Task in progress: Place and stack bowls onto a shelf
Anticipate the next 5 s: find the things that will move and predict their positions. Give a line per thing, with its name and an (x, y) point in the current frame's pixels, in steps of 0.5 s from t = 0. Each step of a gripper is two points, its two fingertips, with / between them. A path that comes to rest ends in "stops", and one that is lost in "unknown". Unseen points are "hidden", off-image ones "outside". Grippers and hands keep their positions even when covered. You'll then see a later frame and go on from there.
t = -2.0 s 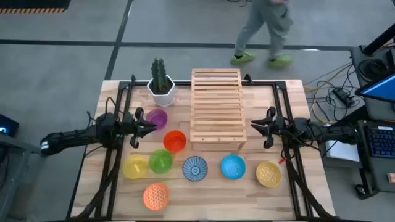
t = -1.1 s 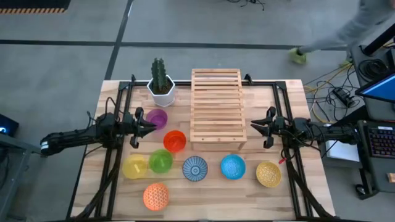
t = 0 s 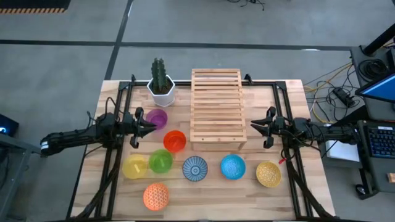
robot's left gripper: (157, 126)/(157, 128) (147, 119)/(146, 120) (137, 111)/(136, 112) (152, 111)/(151, 113) (174, 135)/(174, 136) (190, 167)/(190, 169) (194, 177)/(194, 179) (194, 175)/(194, 183) (193, 178)/(193, 186) (196, 180)/(196, 187) (195, 183)/(195, 183)
robot's right gripper: (249, 126)/(249, 124) (255, 129)/(255, 127) (261, 133)/(260, 131) (255, 129)/(255, 126) (245, 132)/(244, 130) (243, 133)/(243, 131) (241, 139)/(240, 137) stops

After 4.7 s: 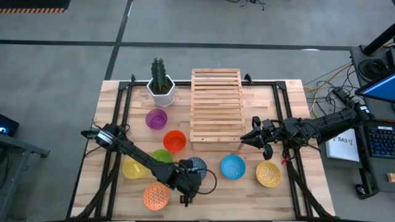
blue striped bowl: (194, 170) (199, 166) (204, 163) (209, 138) (213, 104) (214, 85) (213, 76) (212, 79) stops
robot's left gripper: (195, 181)/(195, 186) (194, 184)/(194, 184) (199, 185)/(199, 186) (205, 148)/(205, 149) (208, 111)/(208, 111) (210, 91)/(210, 92) (212, 89)/(212, 90) (212, 90)/(212, 91) (213, 89)/(212, 93) (204, 88)/(203, 96) (192, 98)/(191, 105)

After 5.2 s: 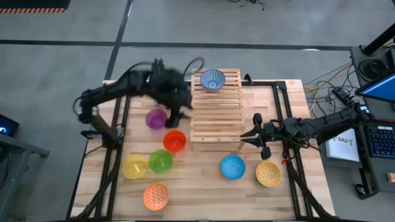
robot's left gripper: (192, 112)/(191, 120) (183, 130)/(182, 138) (174, 124)/(175, 132) (173, 127)/(174, 135) (169, 118)/(171, 127) (167, 117)/(169, 125) (167, 118)/(169, 126) (167, 117)/(169, 126) (167, 118)/(169, 126) (167, 120)/(169, 128) (167, 122)/(169, 130)
robot's right gripper: (240, 140)/(240, 137) (233, 118)/(234, 116) (225, 96)/(226, 94) (227, 89)/(227, 88) (222, 79)/(222, 79) (202, 74)/(202, 74) (198, 77)/(198, 77) (204, 76)/(204, 76) (207, 81)/(207, 81) (221, 90)/(221, 90) (228, 97)/(228, 97)

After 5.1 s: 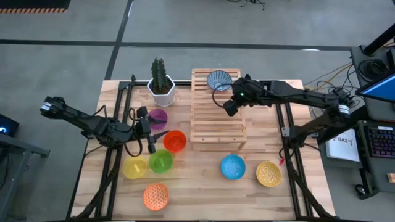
robot's left gripper: (167, 122)/(169, 130) (167, 122)/(169, 130) (167, 122)/(169, 130) (167, 122)/(169, 130) (167, 122)/(169, 130) (169, 129)/(171, 136) (173, 149)/(173, 156) (179, 147)/(180, 154) (179, 149)/(179, 152) (177, 149)/(177, 149) (185, 146)/(185, 146)
robot's right gripper: (231, 98)/(231, 98) (236, 100)/(236, 100) (234, 91)/(234, 91) (229, 88)/(229, 88) (225, 93)/(225, 93) (224, 113)/(224, 113) (221, 126)/(221, 126) (222, 124)/(222, 124) (223, 125)/(223, 125) (224, 126)/(224, 126) (226, 138)/(226, 138)

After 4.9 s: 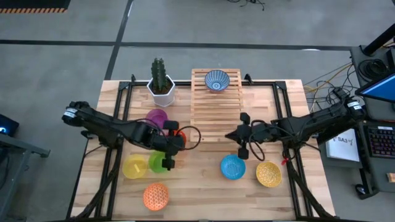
red plastic bowl: (175, 140) (175, 140) (175, 140) (175, 140) (175, 140) (174, 138) (171, 132) (186, 121) (206, 112) (215, 108) (219, 112)
robot's left gripper: (183, 146)/(183, 146) (182, 146)/(182, 146) (178, 143)/(179, 149) (178, 145)/(179, 151) (179, 147)/(180, 152) (179, 149)/(179, 149) (176, 145)/(176, 145) (187, 133)/(187, 133) (210, 124)/(210, 124) (216, 121)/(216, 121) (218, 124)/(218, 125)
robot's right gripper: (225, 136)/(225, 136) (228, 141)/(228, 141) (228, 141)/(228, 141) (228, 141)/(228, 141) (228, 141)/(228, 141) (228, 141)/(228, 141) (228, 141)/(228, 141) (228, 141)/(228, 141) (231, 142)/(231, 142) (233, 145)/(233, 145) (233, 145)/(233, 145)

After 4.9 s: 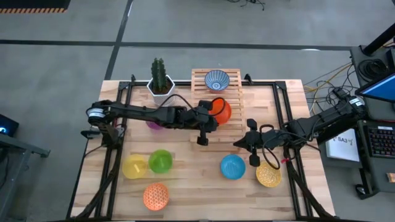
robot's left gripper: (218, 125)/(218, 125) (218, 120)/(218, 124) (215, 116)/(214, 124) (195, 122)/(194, 129) (189, 130)/(188, 138) (187, 130)/(186, 138) (183, 132)/(182, 139) (173, 127)/(173, 134) (170, 125)/(170, 132) stops
robot's right gripper: (233, 145)/(233, 145) (233, 145)/(233, 145) (233, 145)/(233, 145) (232, 139)/(232, 139) (232, 143)/(232, 143) (230, 159)/(230, 159) (245, 165)/(245, 165) (242, 166)/(246, 164) (239, 163)/(245, 160) (240, 162)/(241, 162) (239, 167)/(240, 167)

